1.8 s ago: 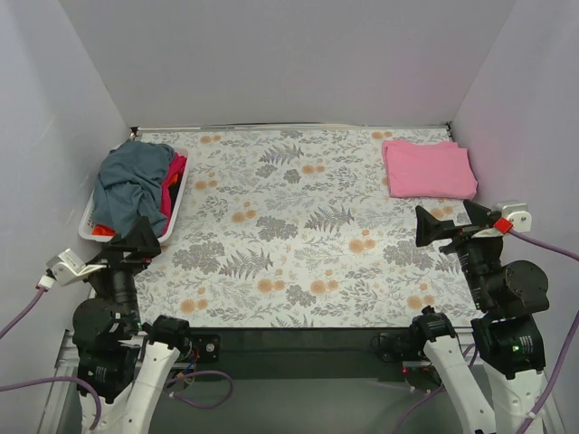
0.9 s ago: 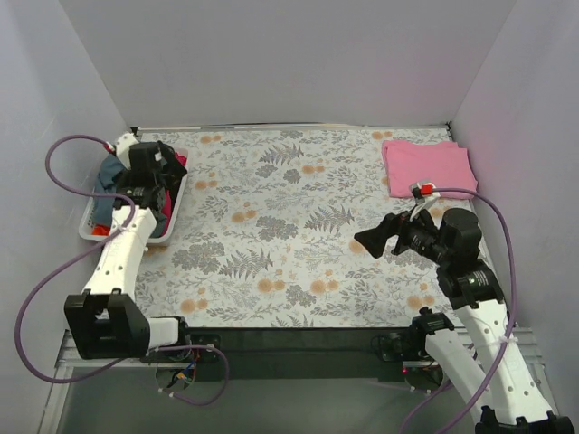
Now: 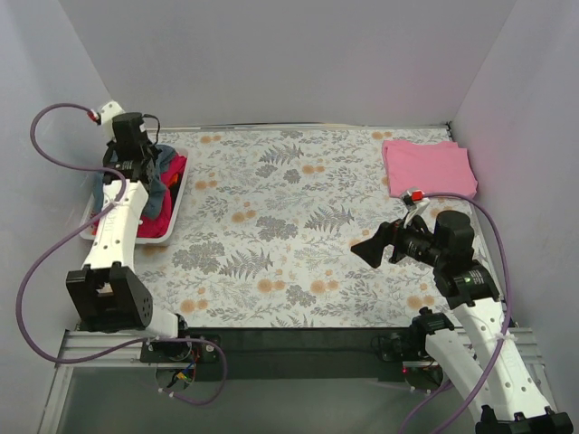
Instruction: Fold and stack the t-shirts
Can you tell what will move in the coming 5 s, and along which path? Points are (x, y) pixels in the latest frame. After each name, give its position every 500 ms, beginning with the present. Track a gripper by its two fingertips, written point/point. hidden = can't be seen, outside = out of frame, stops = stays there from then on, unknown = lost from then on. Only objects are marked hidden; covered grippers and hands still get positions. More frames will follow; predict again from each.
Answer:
blue-grey t-shirt: (134, 178) (251, 145) (366, 246) (366, 246) (366, 246) (351, 222) (312, 211) (288, 218) (287, 215) (285, 212) (281, 213)
robot's left gripper: (141, 151)/(145, 148) (245, 101)/(250, 100) (262, 208)/(288, 204) (285, 258)/(312, 262) (290, 269)/(311, 272) (288, 222)/(291, 223) (250, 142)/(262, 143) (224, 204)/(252, 198) (243, 252)/(267, 251) (244, 239)/(251, 239) (227, 234)/(231, 234)
robot's right gripper: (351, 246)/(373, 234) (352, 246)/(374, 235) (358, 241)/(384, 233) (355, 269)/(373, 268) (348, 296)/(366, 295) (355, 268)/(356, 267) (306, 253)/(309, 250) (328, 244)/(341, 240) (360, 255)/(374, 255) (356, 257)/(370, 259) (361, 249)/(363, 249)

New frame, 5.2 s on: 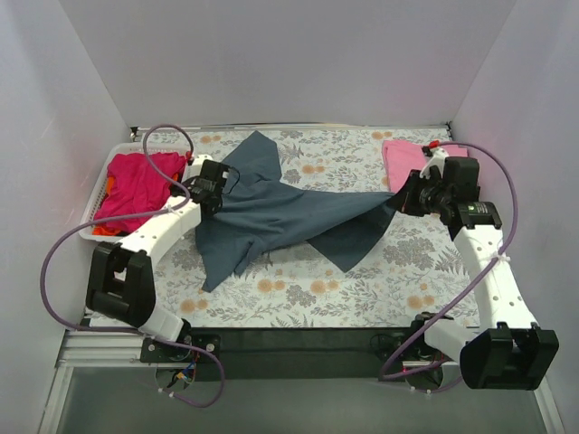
blue-grey t-shirt: (278, 214) (275, 214) (275, 214) (275, 214) (275, 214) (279, 217) (280, 224) (278, 230) (278, 229) stops
robot's left gripper: (197, 210)/(201, 209) (204, 189)/(229, 186) (211, 247)/(232, 242) (234, 264)/(248, 264) (236, 265)/(247, 265) (256, 253)/(260, 253) (275, 292)/(285, 294) (251, 267)/(269, 264) (227, 264)/(242, 260) (219, 248)/(233, 245) (217, 243)/(231, 241)
robot's right gripper: (386, 202)/(389, 203) (382, 199)/(400, 204) (343, 243)/(357, 241) (339, 244)/(353, 242) (341, 248)/(356, 245) (344, 245)/(360, 243) (349, 240)/(365, 237) (384, 239)/(400, 245) (385, 247)/(399, 256) (387, 246)/(389, 247) (383, 188)/(390, 191)

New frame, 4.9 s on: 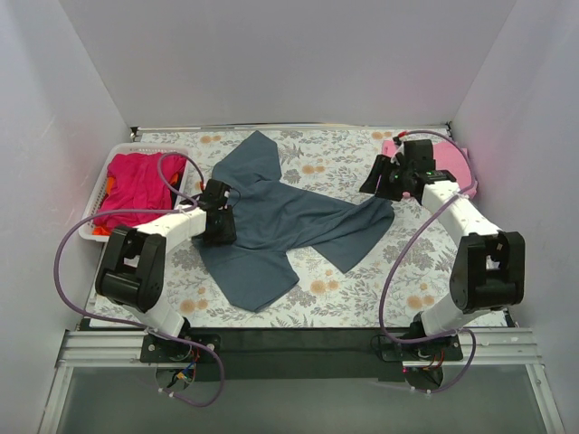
robot's left gripper: (217, 243)/(231, 241) (216, 242)/(232, 239) (216, 242)/(232, 239) (216, 242)/(232, 239) (216, 242)/(233, 239) (216, 243)/(232, 240) (204, 241)/(223, 232) (202, 275)/(216, 265) (212, 272)/(215, 270) (209, 237)/(225, 230) (210, 268)/(228, 259)
robot's right gripper: (363, 189)/(376, 193) (378, 194)/(390, 199) (378, 194)/(389, 201) (378, 189)/(389, 197) (375, 187)/(384, 194) (379, 192)/(383, 195) (385, 189)/(386, 190) (380, 197)/(381, 198) (379, 200)/(380, 200) (383, 197)/(385, 198) (384, 202)/(386, 202)

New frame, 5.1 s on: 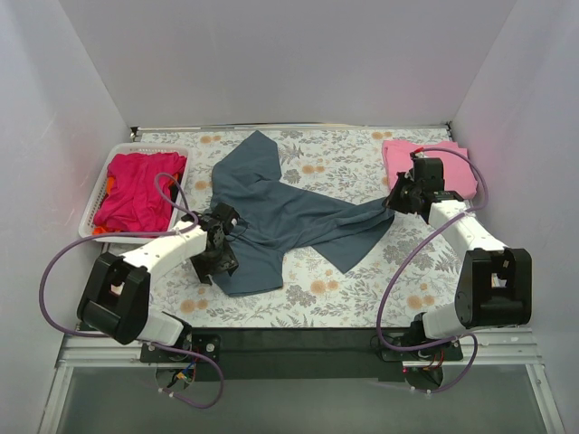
blue-grey t-shirt: (280, 218) (280, 218) (279, 220) (279, 220) (279, 220) (279, 220) (279, 220) (283, 214) (291, 205) (296, 196) (291, 191)
robot's left gripper: (211, 283)/(229, 275) (221, 280)/(227, 277) (245, 261)/(260, 258) (211, 285)/(229, 278) (209, 288)/(225, 282) (219, 285)/(226, 283) (208, 285)/(223, 278) (213, 286)/(223, 281) (219, 281)/(223, 279) (203, 122)/(206, 119) (134, 31)/(138, 28)
robot's right gripper: (384, 203)/(385, 203) (385, 204)/(386, 205) (387, 203)/(388, 204) (386, 204)/(387, 204) (386, 204)/(387, 204) (387, 200)/(388, 201) (387, 199)/(388, 200) (387, 200)/(388, 201) (388, 199)/(389, 200) (409, 120)/(411, 121) (460, 63)/(462, 63)

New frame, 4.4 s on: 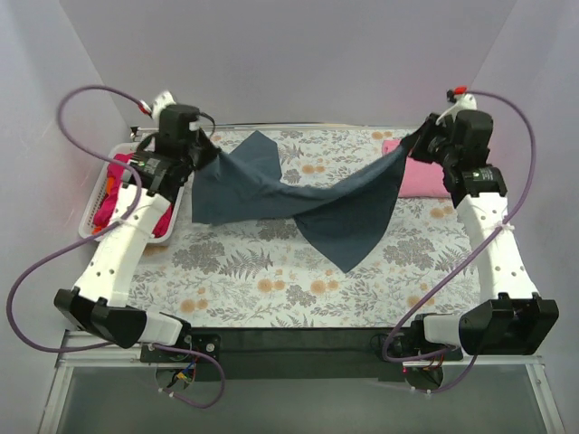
blue-grey t-shirt: (297, 197) (292, 192) (287, 186) (282, 181) (292, 223) (290, 227) (290, 220) (290, 222) (290, 225) (290, 232) (290, 235)
robot's left gripper: (211, 149)/(214, 147) (142, 33)/(146, 30) (96, 17)/(100, 14) (159, 10)/(164, 8) (212, 137)/(216, 136) (207, 146)/(209, 144) (203, 123)/(206, 122) (205, 115)/(207, 114) (209, 132)/(211, 130) (212, 154)/(214, 152) (212, 174)/(215, 171)
robot's right gripper: (403, 140)/(404, 140) (453, 62)/(455, 62) (488, 56)/(491, 56) (437, 52)/(439, 52) (375, 132)/(376, 132) (371, 141)/(372, 141) (383, 126)/(384, 126) (381, 125)/(382, 125) (383, 143)/(384, 143) (384, 149)/(385, 150) (384, 165)/(385, 166)

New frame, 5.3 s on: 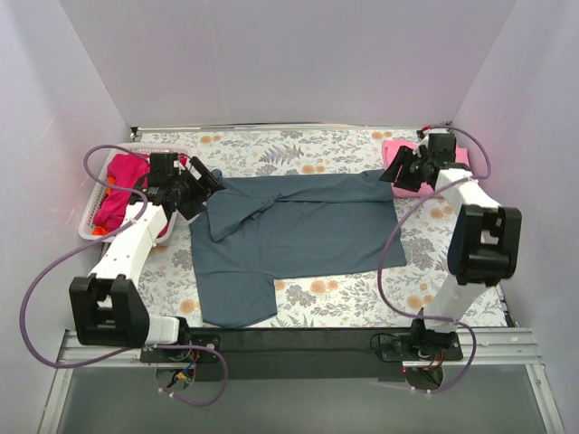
robot's left gripper: (207, 207)/(226, 187) (221, 253)/(239, 238) (216, 282)/(232, 266) (207, 255)/(224, 238) (203, 226)/(222, 212) (179, 193)/(200, 178) (173, 198)/(195, 182) (174, 201)/(196, 186) (178, 205)/(199, 190) (199, 224)/(220, 211) (207, 251)/(226, 238)
robot's right gripper: (380, 179)/(393, 184) (380, 242)/(391, 246) (393, 261)/(400, 269) (387, 249)/(397, 255) (277, 253)/(285, 245) (241, 315)/(241, 299) (239, 330)/(236, 315) (237, 322)/(237, 321) (239, 330)/(235, 314) (279, 260)/(286, 248) (292, 278)/(301, 268)

